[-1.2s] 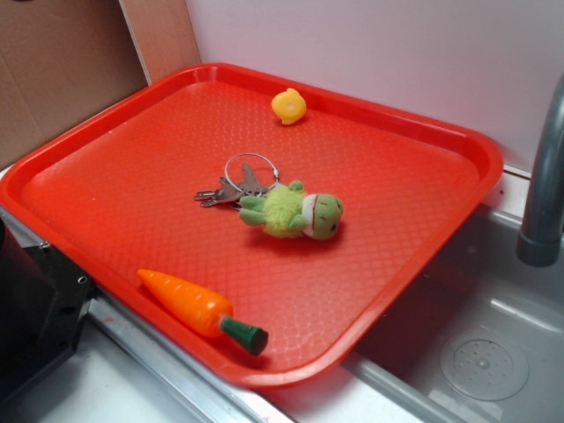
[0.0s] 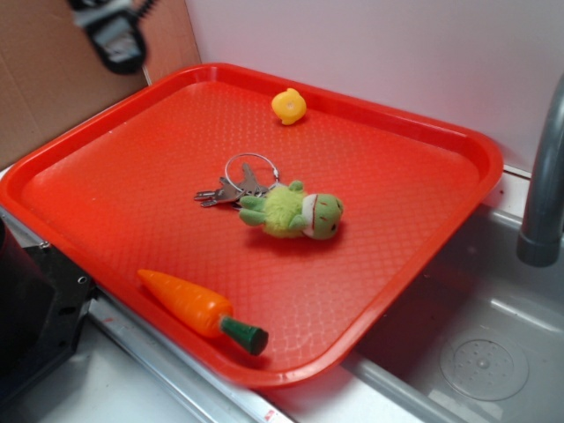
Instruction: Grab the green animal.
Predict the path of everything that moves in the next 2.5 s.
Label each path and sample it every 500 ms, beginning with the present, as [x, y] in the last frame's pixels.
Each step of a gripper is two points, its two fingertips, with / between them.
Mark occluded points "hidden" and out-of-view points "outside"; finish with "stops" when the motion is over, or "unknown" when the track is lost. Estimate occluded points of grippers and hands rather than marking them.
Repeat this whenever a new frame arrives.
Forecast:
green plush frog: [292, 212] [292, 212] [290, 213] [283, 210] [274, 204] [221, 112]
robot's right gripper: [132, 25]/[144, 61] [255, 86]/[267, 134] [304, 163]/[313, 214] [314, 207]/[319, 259] [302, 201]/[306, 237] [221, 96]/[248, 118]

